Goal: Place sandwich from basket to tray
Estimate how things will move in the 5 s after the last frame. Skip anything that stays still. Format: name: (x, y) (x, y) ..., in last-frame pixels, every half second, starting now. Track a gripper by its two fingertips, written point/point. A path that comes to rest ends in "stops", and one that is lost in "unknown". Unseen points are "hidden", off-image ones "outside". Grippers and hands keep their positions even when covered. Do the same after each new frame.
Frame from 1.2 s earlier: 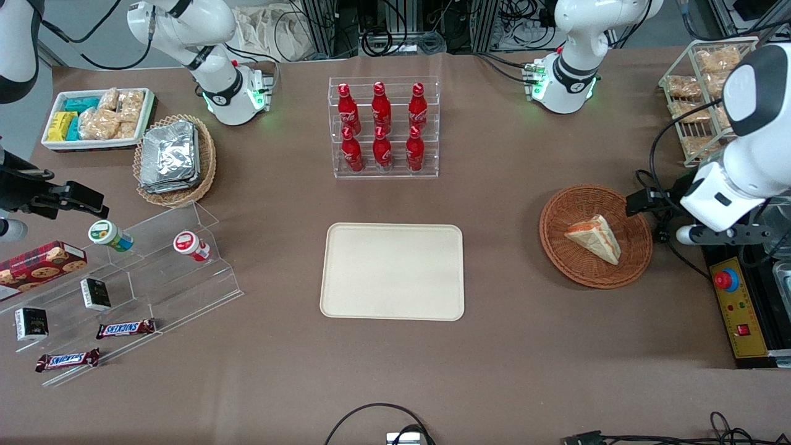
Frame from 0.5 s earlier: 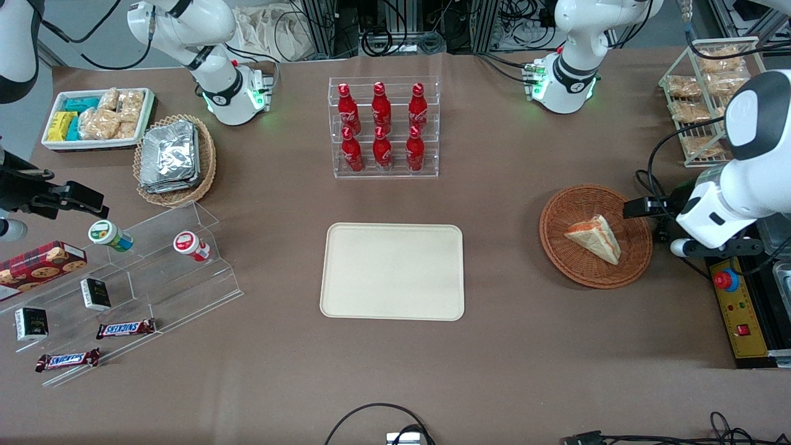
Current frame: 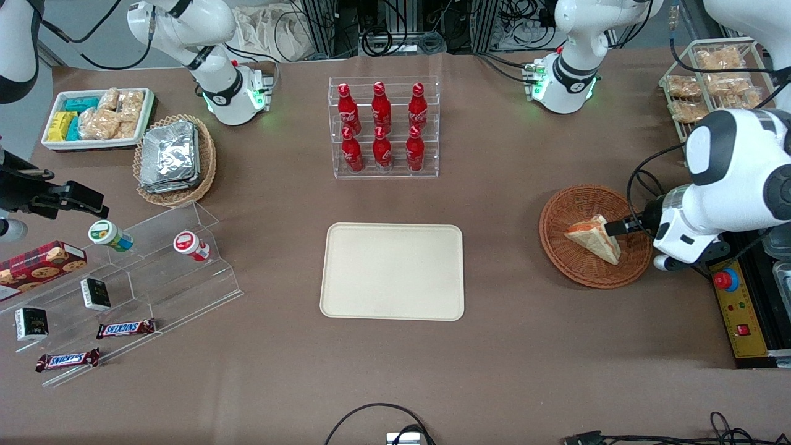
gripper: (608, 229)/(644, 217) (592, 245)/(617, 223) (589, 244)/(611, 222) (584, 244)/(604, 221) (592, 235)/(601, 225) (601, 225)/(609, 220) (554, 197)/(562, 194) (491, 201)/(499, 200) (461, 232)/(469, 232) (442, 236)/(448, 236) (440, 241)/(451, 242)

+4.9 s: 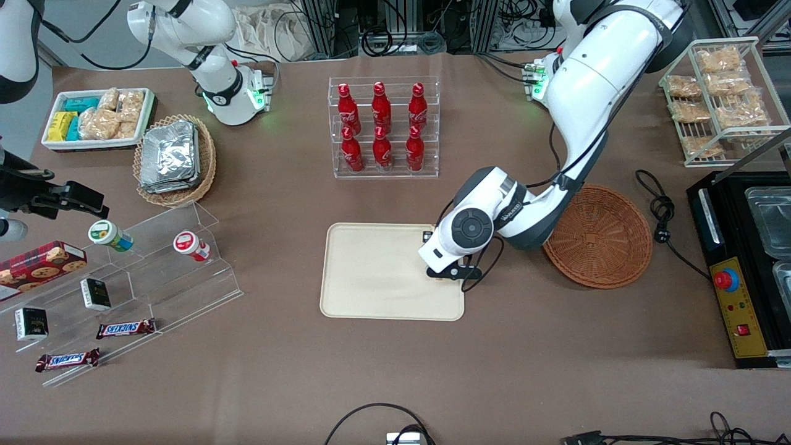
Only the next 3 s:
gripper: (442, 240)/(449, 241) (436, 245)/(465, 246) (461, 225)/(501, 225) (524, 184)/(566, 180) (588, 192)/(633, 182) (591, 204)/(637, 195) (590, 205)/(635, 197)

